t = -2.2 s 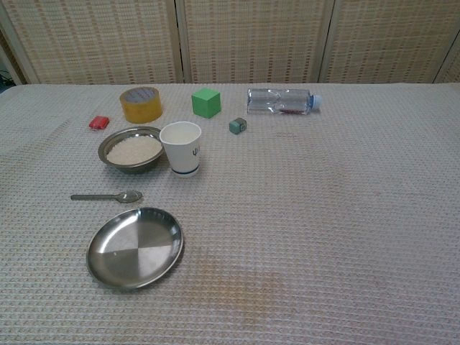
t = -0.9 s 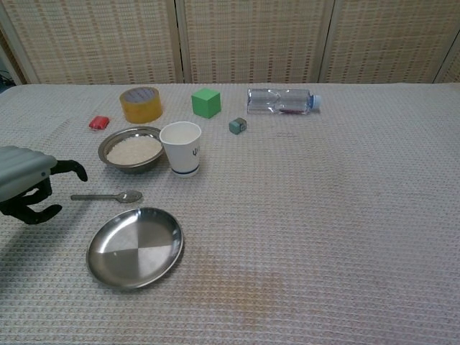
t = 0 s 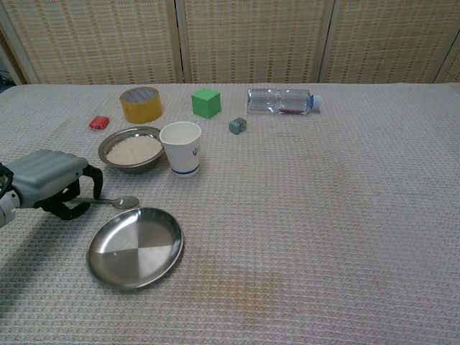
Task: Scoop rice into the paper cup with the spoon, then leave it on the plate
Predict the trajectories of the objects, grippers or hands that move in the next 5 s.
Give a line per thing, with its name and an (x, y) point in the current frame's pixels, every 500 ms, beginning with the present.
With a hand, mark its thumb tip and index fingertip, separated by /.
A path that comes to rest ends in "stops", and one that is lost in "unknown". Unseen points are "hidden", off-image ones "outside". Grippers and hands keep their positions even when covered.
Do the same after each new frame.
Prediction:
metal spoon: (107, 201) (106, 203) (102, 206) (97, 203) (81, 190) (71, 156) (80, 139) (93, 133) (103, 139) (111, 148) (114, 144)
robot hand: (89, 205)/(96, 198) (88, 206)/(94, 200) (86, 206)/(90, 202) (80, 203)/(83, 199) (61, 190)/(65, 185) (48, 155)/(53, 150) (57, 136)/(61, 132) (70, 127)/(74, 123) (80, 133)/(85, 128) (91, 145)/(94, 140) (94, 143)/(97, 139)

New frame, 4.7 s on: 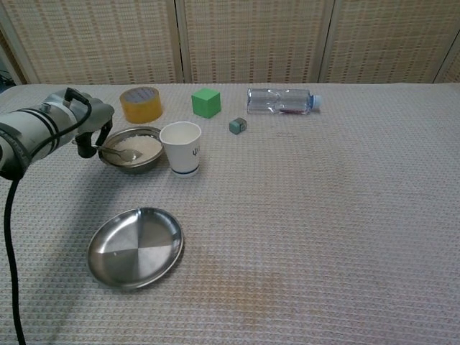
metal spoon: (113, 152) (115, 139) (119, 126) (132, 121) (150, 121) (159, 117) (168, 116) (172, 119) (173, 115) (168, 110) (133, 131)
robot hand: (95, 150)/(98, 145) (94, 139)/(97, 134) (98, 126)/(101, 121) (110, 120)/(113, 115) (127, 117)/(130, 112) (137, 110)/(141, 104) (146, 108)/(151, 103) (152, 110)/(156, 104) (153, 107)/(157, 101) (148, 103)/(152, 97) (111, 124)/(115, 118)

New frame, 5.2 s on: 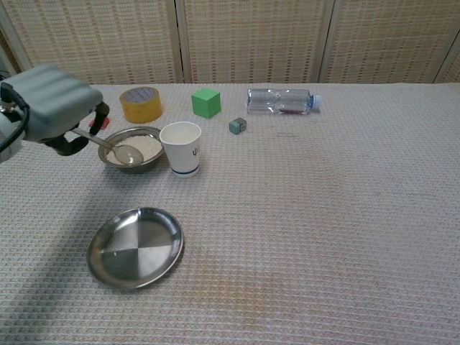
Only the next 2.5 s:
metal spoon: (111, 147) (76, 231) (122, 247) (136, 249) stops
robot hand: (87, 139)/(92, 134) (51, 225)/(57, 219) (97, 237)/(103, 231) (106, 230)/(133, 201) (96, 218)/(142, 165) outside

